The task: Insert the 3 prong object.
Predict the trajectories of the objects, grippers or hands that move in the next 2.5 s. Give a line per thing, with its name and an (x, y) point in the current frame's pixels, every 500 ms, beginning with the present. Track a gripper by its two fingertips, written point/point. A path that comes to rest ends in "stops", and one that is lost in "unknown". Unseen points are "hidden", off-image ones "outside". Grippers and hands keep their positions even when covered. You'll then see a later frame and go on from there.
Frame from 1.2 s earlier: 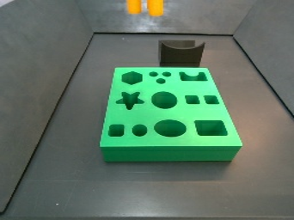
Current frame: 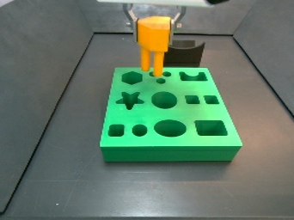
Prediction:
orange three-prong object: (153, 44) (158, 49) (161, 54) (161, 59) (159, 65) (157, 71)
gripper: (162, 41)/(144, 40) (164, 48)/(147, 45) (170, 52)/(155, 48) (167, 59)/(153, 54) (166, 66)/(152, 61) (164, 72)/(151, 67)

